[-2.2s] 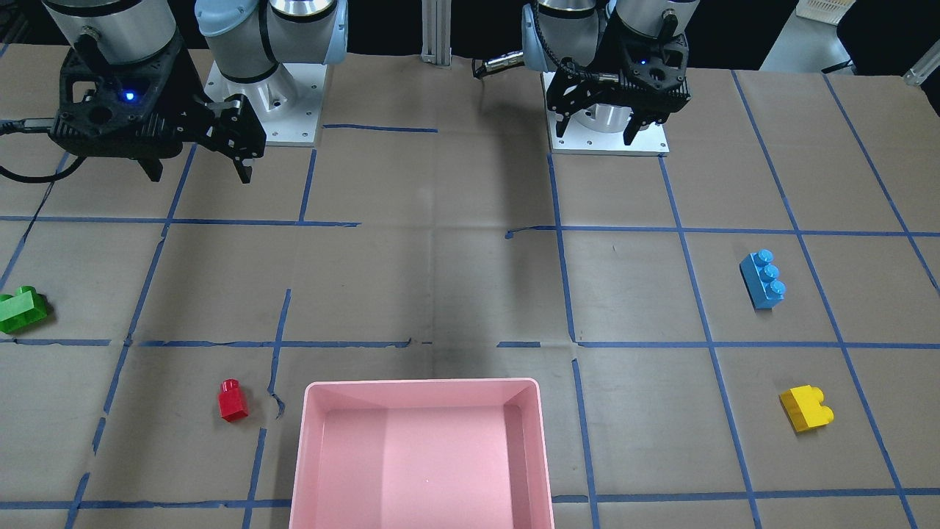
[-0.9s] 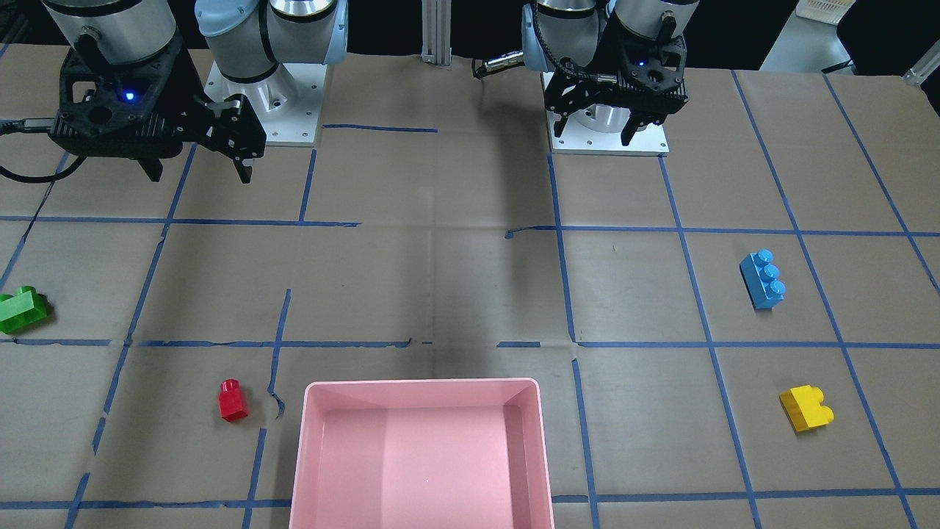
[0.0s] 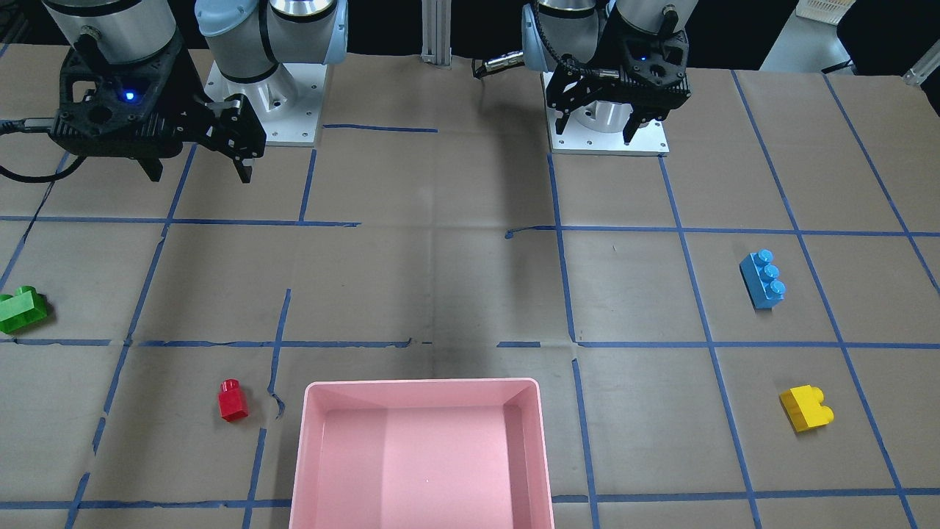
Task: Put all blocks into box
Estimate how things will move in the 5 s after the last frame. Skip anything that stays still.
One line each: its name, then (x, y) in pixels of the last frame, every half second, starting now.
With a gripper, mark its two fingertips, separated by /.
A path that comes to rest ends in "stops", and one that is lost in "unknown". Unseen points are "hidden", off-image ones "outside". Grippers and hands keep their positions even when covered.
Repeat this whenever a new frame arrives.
blue block: (762, 279) (762, 279) (762, 279) (762, 279) (762, 279) (763, 279) (766, 281) (769, 286) (770, 331) (663, 386) (557, 441)
robot's left gripper: (621, 140)/(560, 132) (631, 142)/(570, 136) (705, 159)/(648, 163) (764, 217)/(709, 217) (800, 270)/(751, 265) (787, 288)/(742, 282) (770, 291)/(738, 286) (770, 296)/(753, 293) (771, 341)/(750, 334) (688, 417)/(663, 409) (547, 475)/(521, 468)
robot's right gripper: (247, 177)/(165, 174) (248, 177)/(165, 174) (248, 177)/(165, 174) (248, 177)/(165, 174) (247, 177)/(165, 174) (248, 177)/(166, 174) (251, 179)/(170, 176) (206, 188)/(123, 185) (69, 185)/outside outside outside

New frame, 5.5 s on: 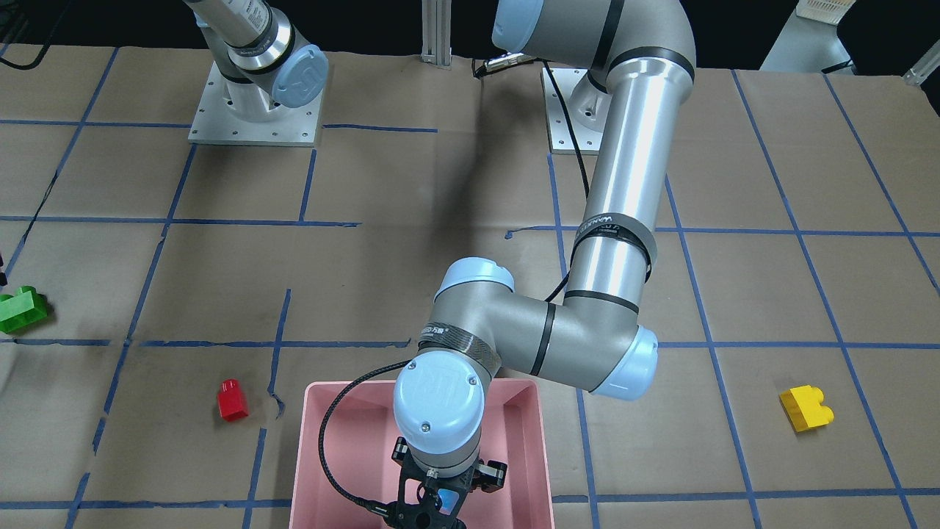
blue block: (445, 500) (451, 487) stops
green block: (22, 309) (22, 309) hidden hidden hidden hidden (105, 377) (268, 435) (385, 470) (415, 469) (413, 470)
yellow block: (805, 407) (805, 407) (805, 407) (805, 407) (805, 407) (805, 407) (805, 408) (806, 411) (784, 427) (703, 459) (576, 484)
robot's left gripper: (468, 482)/(436, 474) (532, 482)/(466, 469) (666, 458)/(593, 452) (786, 414)/(718, 404) (847, 398)/(789, 388) (845, 413)/(794, 409) (834, 414)/(786, 412) (827, 415)/(792, 413) (808, 435)/(769, 428) (718, 464)/(672, 456) (589, 482)/(543, 482)
robot's right gripper: outside (26, 287)/outside (43, 286)/outside (45, 288)/(5, 305) outside outside (162, 363)/(98, 370) (346, 431)/(292, 435) (388, 453)/(321, 458) (342, 447)/(269, 452) (225, 429)/(147, 445)

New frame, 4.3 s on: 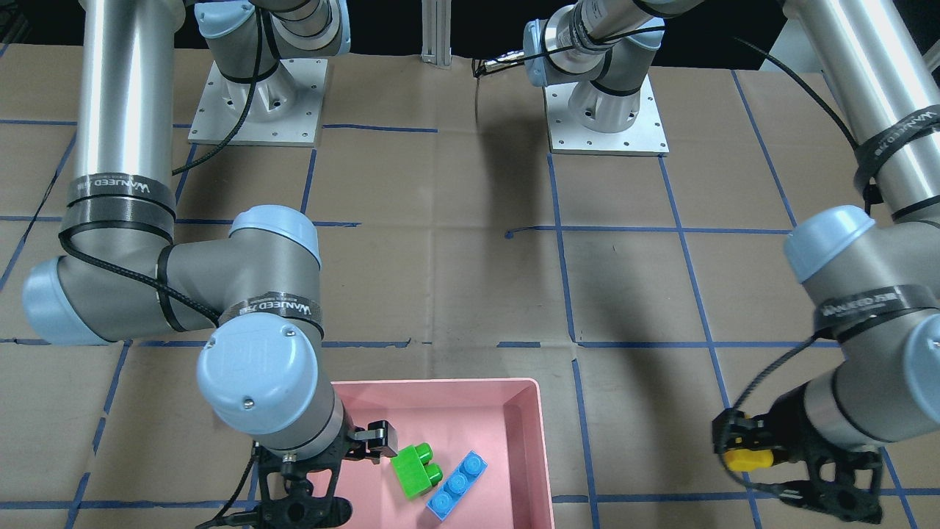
yellow block: (749, 450) (622, 474) (495, 499) (498, 511) (508, 520) stops
red block: hidden hidden (232, 400) (232, 400) (232, 400) (230, 403) (228, 406) (233, 423) (240, 442) (330, 448) (368, 456)
robot's left gripper: (759, 456)/(714, 447) (636, 474)/(589, 472) (517, 492)/(472, 491) (513, 475)/(447, 472) (563, 407)/(491, 406) (611, 307)/(534, 304) (652, 234)/(577, 231) (660, 225)/(585, 223) (657, 227)/(582, 225) (660, 220)/(585, 219) (661, 219)/(586, 218)
robot's right gripper: (370, 452)/(300, 456) (262, 436)/(184, 447) (219, 407)/(148, 426) (251, 386)/(191, 403) (259, 389)/(204, 404) (255, 382)/(211, 394) (240, 390)/(218, 396) (219, 407)/(194, 413) (230, 425)/(202, 426) (361, 434)/(336, 433) (401, 436)/(354, 434)

